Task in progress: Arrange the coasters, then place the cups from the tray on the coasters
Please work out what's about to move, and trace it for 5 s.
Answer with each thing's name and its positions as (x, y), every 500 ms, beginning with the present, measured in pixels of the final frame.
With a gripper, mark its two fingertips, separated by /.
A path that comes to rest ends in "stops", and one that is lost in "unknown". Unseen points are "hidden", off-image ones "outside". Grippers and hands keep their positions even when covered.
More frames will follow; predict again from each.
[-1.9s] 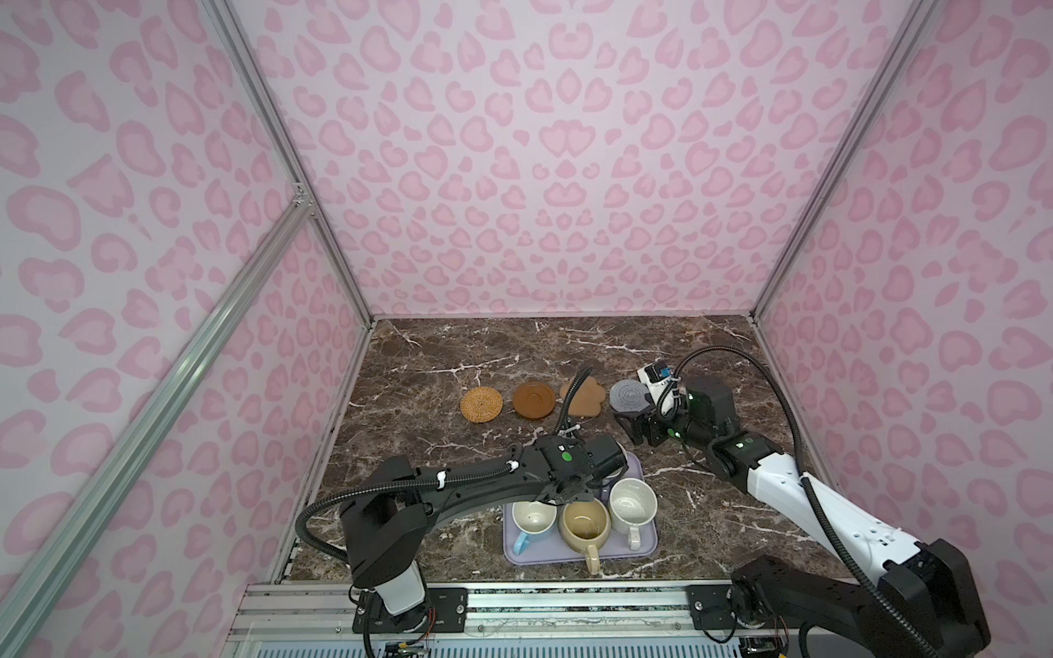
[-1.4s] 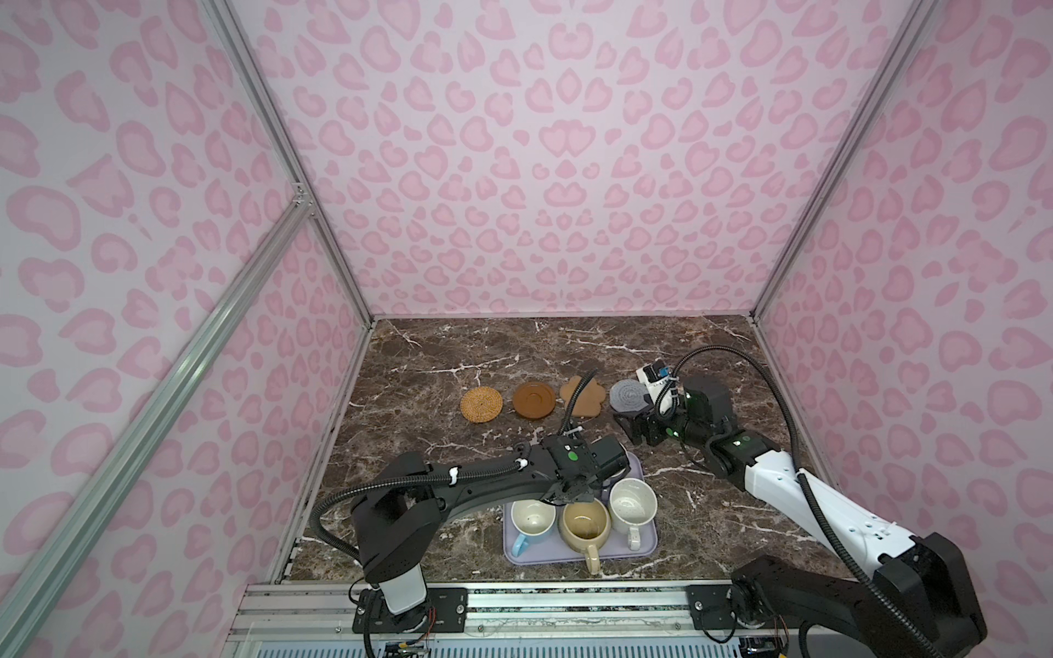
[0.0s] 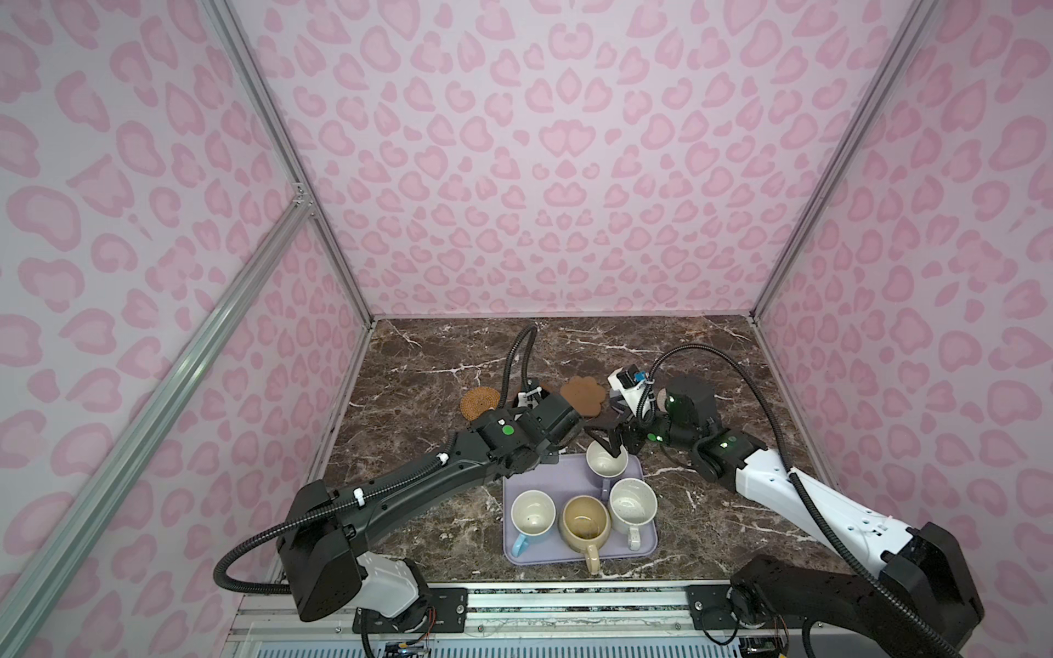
robot's left gripper: (535, 437)/(540, 437) (503, 410)/(509, 410) (487, 392)/(492, 392) (480, 393)/(485, 393) (481, 401)/(486, 400) (479, 401)/(484, 400) (459, 402)/(494, 397) (453, 393)/(491, 385) (456, 386)/(497, 376) (484, 415)/(523, 412) (514, 435)/(551, 434)
robot's right gripper: (585, 428)/(609, 403) (555, 412)/(582, 390) (540, 402)/(569, 386) (534, 403)/(566, 387) (535, 405)/(566, 389) (536, 404)/(567, 388) (542, 401)/(574, 385) (545, 402)/(578, 385) (556, 408)/(590, 390) (577, 426)/(610, 412) (590, 465)/(613, 455)

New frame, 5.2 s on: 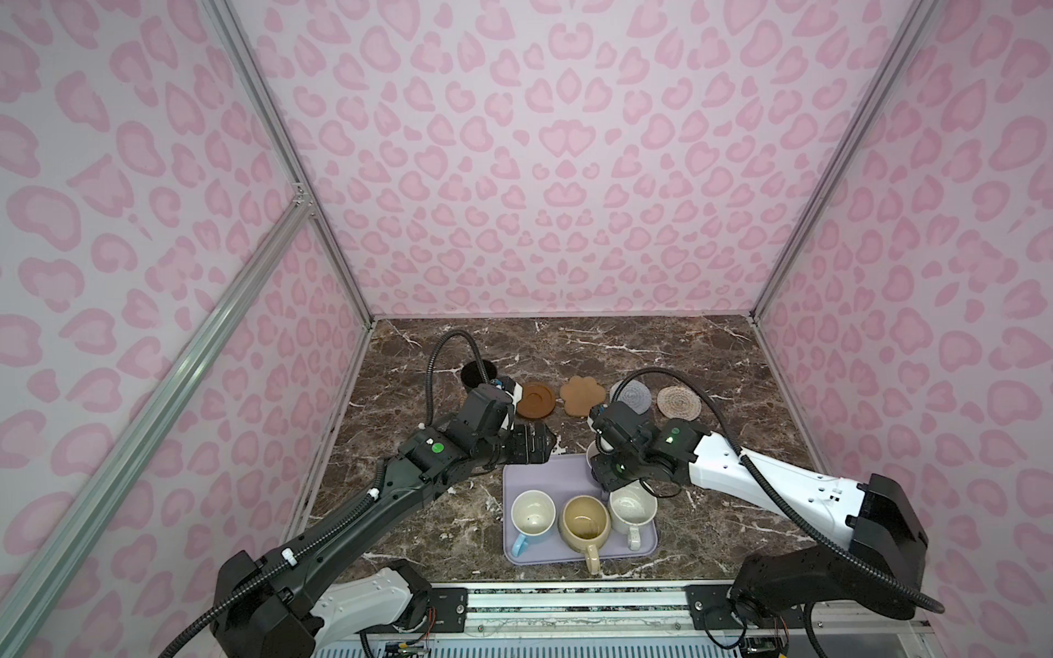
robot's left gripper: (519, 439)/(556, 438) (527, 445)/(563, 443) (535, 444)/(572, 443) (540, 444)/(577, 443) (541, 445)/(577, 444) (541, 444)/(578, 444) (543, 444)/(579, 444) (543, 446)/(580, 445) (550, 441)/(586, 441) stops

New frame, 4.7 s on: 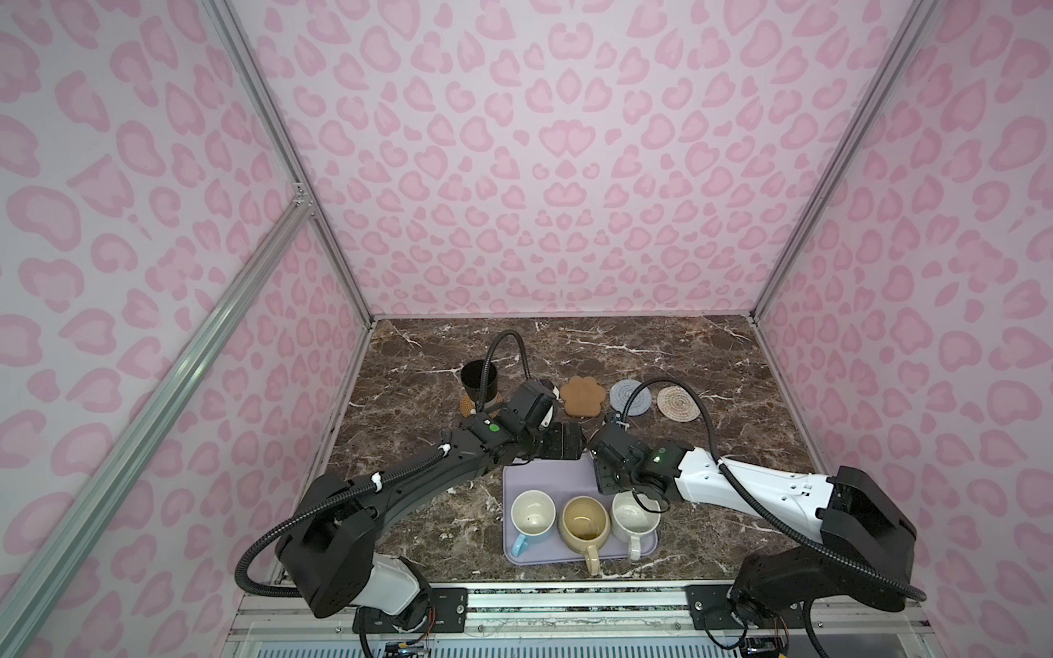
purple mug with white interior: (609, 447) (606, 445) (604, 442) (600, 429) (590, 409) (576, 390) (556, 385) (539, 389) stops
robot's left gripper: (551, 440)/(587, 441) (551, 439)/(587, 439) (550, 438)/(586, 438) (543, 429)/(580, 427) (537, 415)/(572, 408) (511, 391)/(543, 378) (484, 390)/(518, 374) (478, 401)/(510, 384) stops
robot's right gripper: (599, 473)/(625, 468) (604, 470)/(618, 467) (608, 468)/(614, 467) (609, 459)/(615, 458) (601, 437)/(606, 436) (582, 416)/(588, 414) (560, 407)/(565, 406) (541, 405)/(546, 404) (537, 405)/(542, 404) (536, 406)/(541, 405) (528, 408)/(541, 406)

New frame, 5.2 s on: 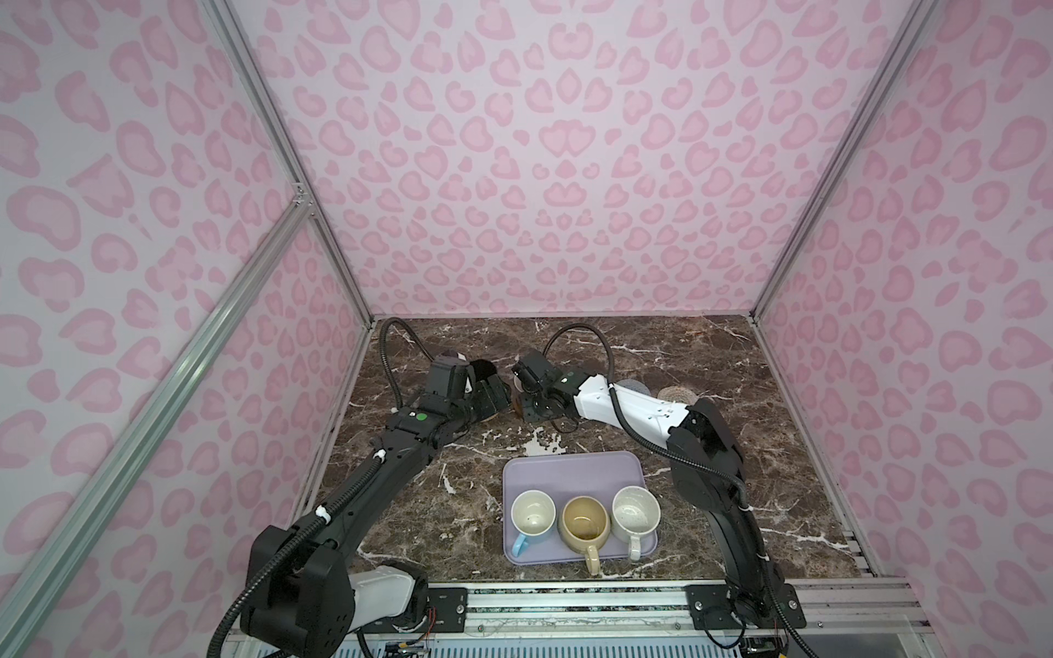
light blue mug with white interior: (531, 517) (531, 517) (531, 517) (531, 517) (531, 517) (531, 514) (531, 509) (529, 505) (529, 494) (538, 456) (561, 413)
robot's left gripper: (477, 404)/(507, 387) (468, 406)/(500, 389) (478, 445)/(517, 438) (505, 496)/(545, 505) (511, 523)/(551, 541) (516, 531)/(540, 541) (521, 531)/(535, 536) (527, 530)/(531, 532) (524, 523)/(529, 525) (530, 492)/(535, 493) (560, 436)/(565, 437)
robot's right gripper: (527, 410)/(541, 408) (536, 399)/(575, 394) (564, 421)/(603, 409) (583, 464)/(616, 444) (587, 462)/(619, 442) (582, 466)/(613, 447) (582, 465)/(613, 448) (572, 482)/(598, 461) (569, 475)/(596, 453) (582, 442)/(612, 425) (615, 414)/(647, 410)

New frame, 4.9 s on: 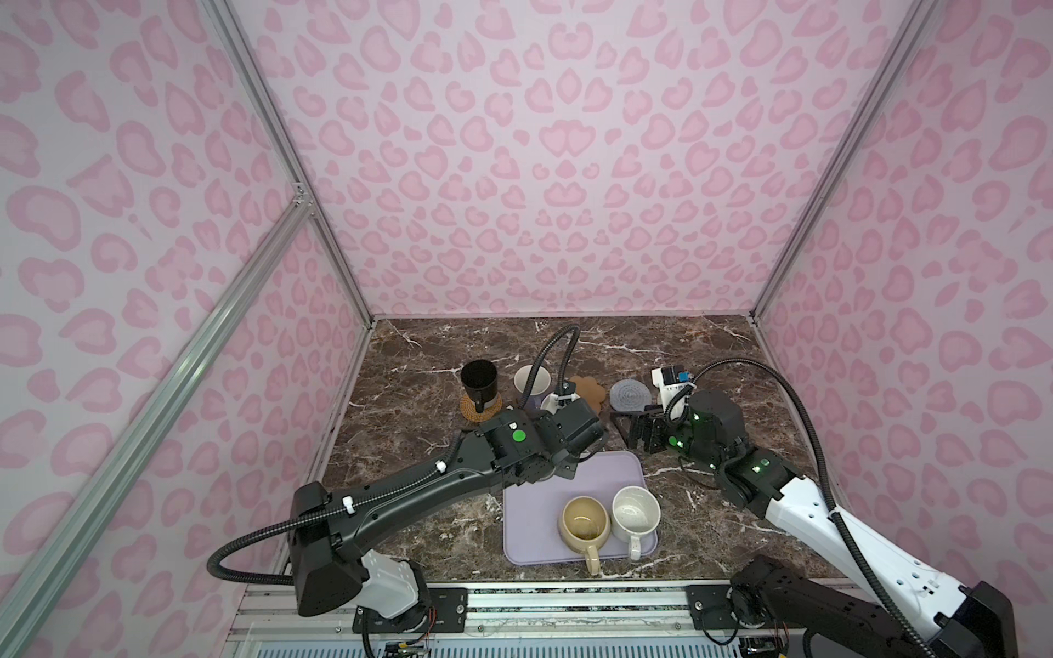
light blue mug with white interior: (561, 413) hidden hidden hidden hidden hidden hidden hidden (584, 387) stops
robot's left gripper: (556, 443)/(561, 444) (578, 407)/(583, 408) (587, 392)/(592, 393) (587, 391)/(591, 392) (587, 394)/(591, 394) (585, 397)/(589, 397) (583, 397)/(590, 397) (582, 397)/(593, 398) (573, 393)/(599, 394) (564, 384)/(604, 382) (539, 397)/(580, 396)
robot's right gripper: (611, 416)/(643, 409) (627, 411)/(658, 412) (633, 410)/(664, 414) (626, 413)/(656, 418) (624, 414)/(653, 420) (624, 414)/(653, 419) (625, 413)/(654, 419) (625, 413)/(654, 419) (624, 414)/(653, 419) (622, 412)/(653, 413) (598, 425)/(631, 417)

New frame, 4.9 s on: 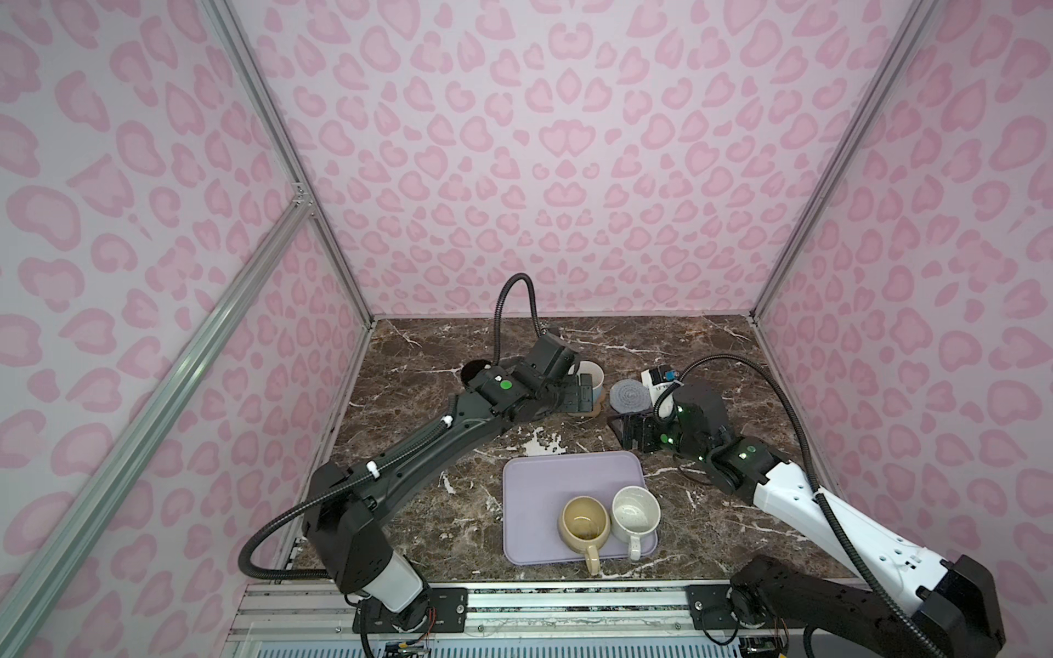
tan mug: (584, 526) (584, 526) (584, 526) (584, 526) (580, 521) (576, 516) (571, 512) (570, 507) (568, 503) (570, 485) (574, 462)
robot's left gripper: (548, 390)/(590, 388) (515, 425)/(557, 426) (507, 458)/(549, 460) (510, 469)/(551, 469) (511, 472)/(551, 471) (511, 476)/(550, 474) (508, 474)/(547, 470) (505, 472)/(543, 467) (504, 467)/(542, 462) (500, 459)/(539, 452) (504, 445)/(541, 437)
robot's right gripper: (607, 420)/(640, 414) (590, 466)/(622, 452) (592, 515)/(615, 500) (586, 552)/(605, 537) (584, 558)/(601, 546) (584, 547)/(597, 540) (583, 542)/(588, 540) (580, 537)/(586, 534) (578, 534)/(584, 531) (581, 519)/(587, 516) (585, 492)/(591, 488)

